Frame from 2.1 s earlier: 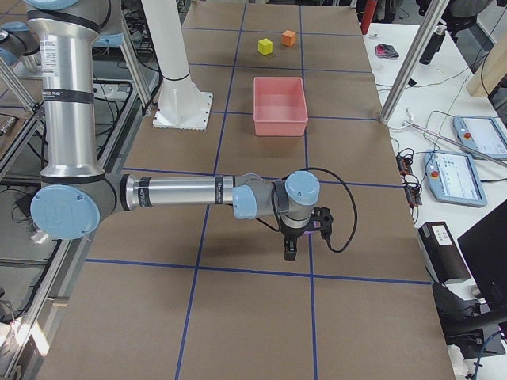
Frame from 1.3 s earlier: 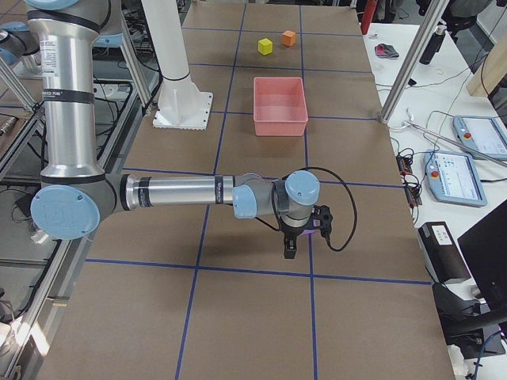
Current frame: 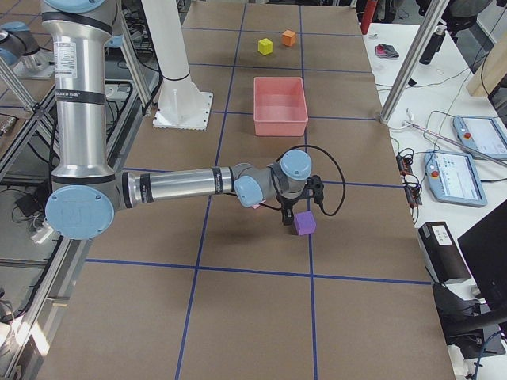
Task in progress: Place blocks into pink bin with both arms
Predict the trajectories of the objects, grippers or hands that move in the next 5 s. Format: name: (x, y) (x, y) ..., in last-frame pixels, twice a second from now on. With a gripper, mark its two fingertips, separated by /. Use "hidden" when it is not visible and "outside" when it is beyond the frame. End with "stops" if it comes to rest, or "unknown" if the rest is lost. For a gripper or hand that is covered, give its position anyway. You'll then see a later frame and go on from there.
pink block: (255, 196) (255, 196) (255, 196) (255, 196) (255, 196) (254, 196) (255, 195) (257, 190) (273, 138) (276, 110) (269, 103)
robot's left gripper: outside outside/(280, 0) outside/(280, 1) outside/(280, 1) outside/(280, 1) outside/(279, 5) (280, 10)/(277, 16) (279, 25)/(274, 30) (277, 33)/(268, 37) (275, 36)/(264, 40) (273, 39)/(262, 43)
robot's right gripper: (283, 198)/(285, 222) (268, 187)/(275, 207) (255, 176)/(264, 193) (251, 179)/(264, 193) (250, 185)/(264, 198) (249, 186)/(263, 199) (250, 189)/(260, 198) (256, 175)/(264, 185) (279, 128)/(281, 139) (275, 97)/(273, 105) (268, 96)/(266, 104)

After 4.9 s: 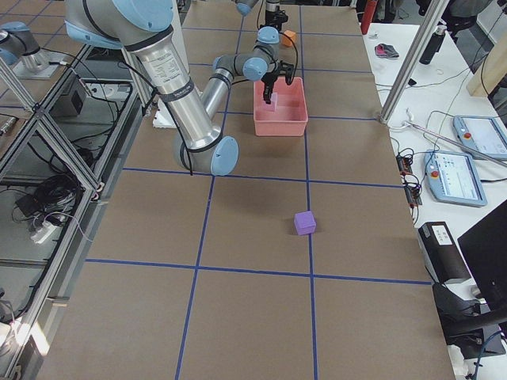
pink block: (270, 102) (265, 109) (262, 114) stops
purple block: (304, 222) (304, 222) (304, 222) (304, 222) (304, 222) (304, 222) (304, 221) (304, 220) (309, 209) (313, 197) (317, 185)
yellow block: hidden hidden hidden hidden (273, 47) (275, 48) (280, 50) (284, 52) (281, 57) (278, 63) (276, 68)
robot's left gripper: (274, 39)/(263, 42) (270, 41)/(259, 45) (269, 43)/(258, 46) (267, 45)/(258, 48) (270, 47)/(263, 49) (277, 44)/(271, 47) (283, 48)/(278, 51) (284, 53)/(280, 56) (283, 53)/(279, 57) (281, 57)/(277, 60) (274, 70)/(270, 75)
robot's right gripper: (269, 96)/(267, 103) (266, 100)/(264, 108) (266, 96)/(263, 110) (284, 107)/(282, 123) (296, 159)/(298, 177) (299, 199)/(304, 219) (302, 213)/(308, 233) (303, 209)/(310, 229) (302, 209)/(308, 226) (304, 205)/(309, 218) (317, 167)/(321, 180)

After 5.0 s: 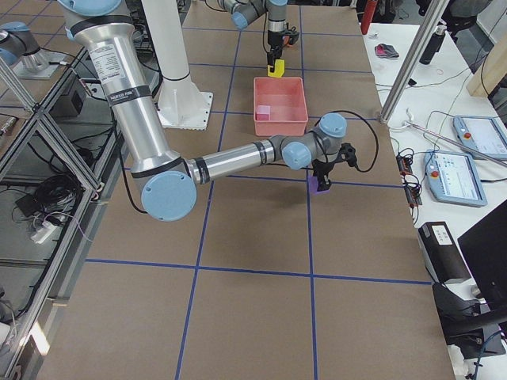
purple block: (318, 184) (305, 153) (293, 121) (286, 109) (283, 116) (279, 120) hidden hidden hidden hidden hidden
yellow block: (276, 68) (273, 81) (271, 94) (270, 101) (270, 101) (270, 101) hidden hidden hidden (270, 101) (270, 101)
robot's left gripper: (274, 72)/(270, 76) (269, 86)/(265, 91) (275, 80)/(268, 88) (292, 54)/(286, 61) (308, 23)/(300, 30) (309, 19)/(300, 25) (301, 23)/(292, 29) (296, 26)/(290, 31) (293, 31)/(287, 37) (290, 33)/(284, 39) (287, 38)/(283, 41)
robot's right gripper: (318, 162)/(322, 175) (309, 117)/(308, 129) (293, 99)/(292, 110) (283, 99)/(282, 109) (281, 96)/(280, 111) (294, 93)/(291, 110) (304, 116)/(303, 135) (302, 125)/(302, 144) (302, 127)/(301, 146) (301, 129)/(300, 148) (299, 136)/(297, 155)

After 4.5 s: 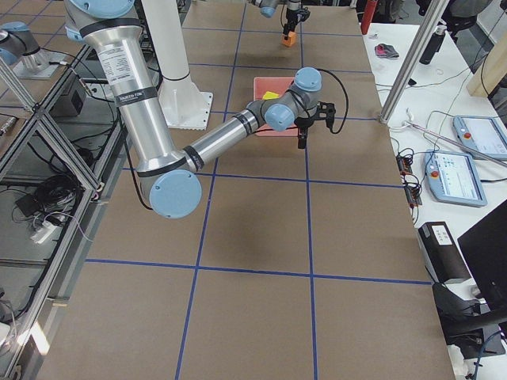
orange block: (288, 38) (288, 48) (287, 58) (286, 67) (288, 88) (289, 97) (289, 103) (290, 108) stops
robot's left gripper: (290, 33)/(284, 39) (287, 38)/(283, 41) (293, 37)/(291, 40) (285, 62)/(285, 65) (285, 88)/(285, 93) (286, 97)/(286, 102) (287, 98)/(287, 106) (291, 86)/(290, 94) (294, 40)/(291, 47) (298, 7)/(295, 12) outside/(298, 3)
robot's right gripper: (301, 129)/(301, 148) (299, 136)/(298, 155) (297, 149)/(297, 168) (296, 162)/(296, 181) (296, 164)/(296, 184) (296, 164)/(296, 184) (296, 165)/(296, 184) (299, 165)/(300, 185) (311, 195)/(314, 217) (313, 217)/(317, 242) (311, 221)/(313, 247)

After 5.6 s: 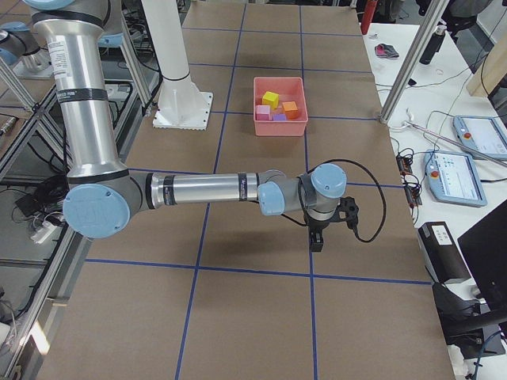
robot's left gripper: outside/(298, 0) outside outside stops
robot's right gripper: (310, 221)/(313, 246) (310, 220)/(312, 245) (307, 222)/(309, 247) (303, 224)/(305, 250) stops

